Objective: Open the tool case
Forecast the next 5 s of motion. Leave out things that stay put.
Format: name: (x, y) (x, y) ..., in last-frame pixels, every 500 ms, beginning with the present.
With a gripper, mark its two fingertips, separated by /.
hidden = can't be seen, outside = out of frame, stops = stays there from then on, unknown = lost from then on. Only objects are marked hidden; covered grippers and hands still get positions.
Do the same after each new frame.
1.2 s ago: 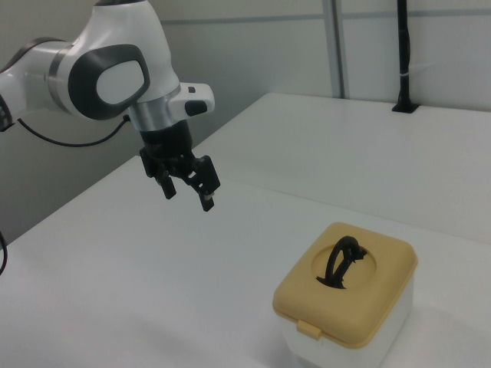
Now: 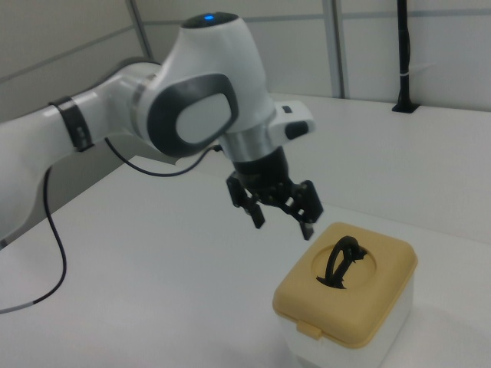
tan lid with black handle: (346, 281) (346, 281) (346, 281) (346, 281) (344, 280) (343, 279) (294, 265) (242, 250) (189, 235) (207, 257) (220, 268)
gripper: (307, 236)/(263, 226) (344, 253)/(299, 242) (368, 267)/(324, 256) (354, 263)/(333, 257) (345, 260)/(340, 258) (344, 256)/(339, 255) (308, 225)/(303, 223) (216, 191)/(212, 190) (187, 211)/(183, 211) (202, 236)/(199, 235) (221, 257)/(218, 256)

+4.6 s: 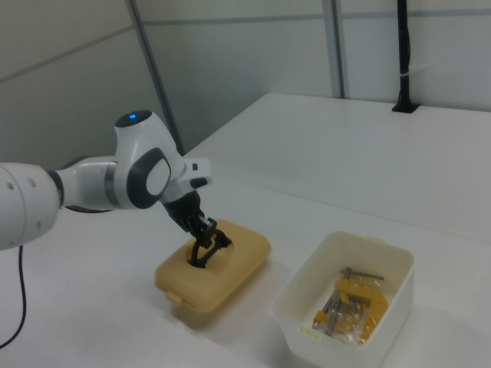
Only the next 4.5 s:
tan lid with black handle: (213, 264) (222, 269) (231, 274) stops
gripper: (209, 245)/(206, 244) (224, 256)/(221, 255) (230, 257)/(223, 255) (246, 236)/(225, 227) (236, 216)/(205, 207) (239, 220)/(203, 209) (242, 222)/(205, 209) (241, 216)/(205, 204) stops

